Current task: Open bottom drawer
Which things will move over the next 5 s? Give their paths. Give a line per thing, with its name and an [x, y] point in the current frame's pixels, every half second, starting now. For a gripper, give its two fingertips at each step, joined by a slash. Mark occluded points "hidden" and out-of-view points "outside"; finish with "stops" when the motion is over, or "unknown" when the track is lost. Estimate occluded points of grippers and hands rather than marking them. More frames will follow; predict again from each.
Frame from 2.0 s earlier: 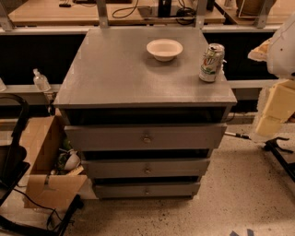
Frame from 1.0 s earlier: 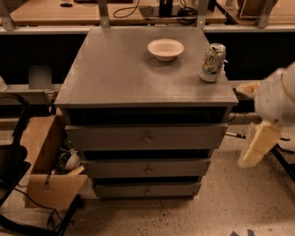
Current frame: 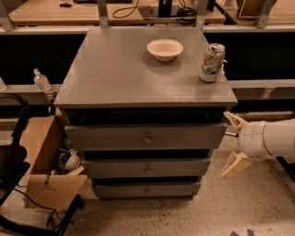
white robot gripper with yellow fingers: [224, 113]/[223, 176] [220, 120]/[218, 181] [209, 141]/[205, 196] [204, 160]/[198, 210] [206, 174]/[198, 222] [201, 175]/[194, 222] [189, 175]/[184, 219] [180, 176]/[177, 219] [174, 180]/[172, 220] [173, 180]/[172, 219] [172, 180]/[171, 218]

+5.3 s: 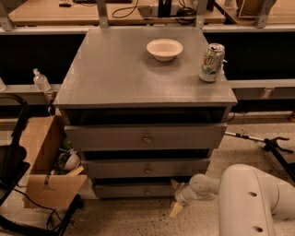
white robot gripper with yellow fingers: [171, 180]/[171, 217] [171, 180]/[170, 209] [171, 181]/[168, 202] [170, 181]/[167, 197] [170, 181]/[167, 197] [170, 182]/[167, 197] [170, 182]/[167, 197] [170, 182]/[167, 197] [170, 182]/[167, 197] [170, 181]/[167, 199] [170, 181]/[166, 206]

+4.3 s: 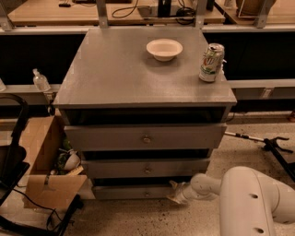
white robot gripper with yellow fingers: [170, 182]/[167, 197] [170, 181]/[167, 204] [171, 180]/[171, 217] [170, 180]/[167, 214] [170, 182]/[166, 206] [169, 184]/[166, 199] stops

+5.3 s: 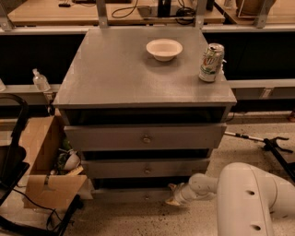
grey drawer with round knob: [146, 191] [146, 191] [146, 191] [146, 192] [146, 194] [146, 196] [146, 197] [146, 198] [146, 199] stops
white robot gripper with yellow fingers: [169, 185]/[166, 201] [169, 182]/[168, 217] [168, 183]/[165, 214] [168, 186]/[165, 205] [167, 191]/[166, 203] [167, 195]/[166, 204] [167, 197]/[166, 206] [167, 199]/[166, 208] [167, 202]/[166, 210] [166, 204]/[166, 212] [166, 206]/[166, 215]

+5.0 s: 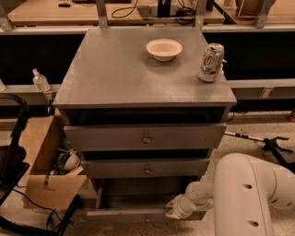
grey drawer with round knob: [146, 201] [146, 202] [147, 203] [147, 204] [147, 205] stops
white robot gripper with yellow fingers: [166, 206]/[166, 215] [166, 209]/[166, 218] [165, 211]/[165, 219] [165, 213]/[165, 221] [165, 215]/[165, 223] [165, 217]/[165, 225] [164, 219]/[165, 228] [164, 218]/[165, 230] [163, 216]/[168, 234] [165, 209]/[170, 234] [163, 214]/[168, 234]

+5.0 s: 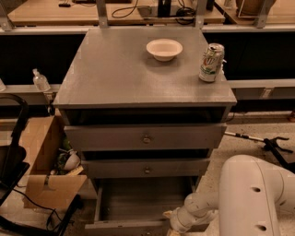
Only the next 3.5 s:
white robot gripper with yellow fingers: [163, 214]/[168, 234] [164, 219]/[165, 234] [163, 222]/[163, 234] stops

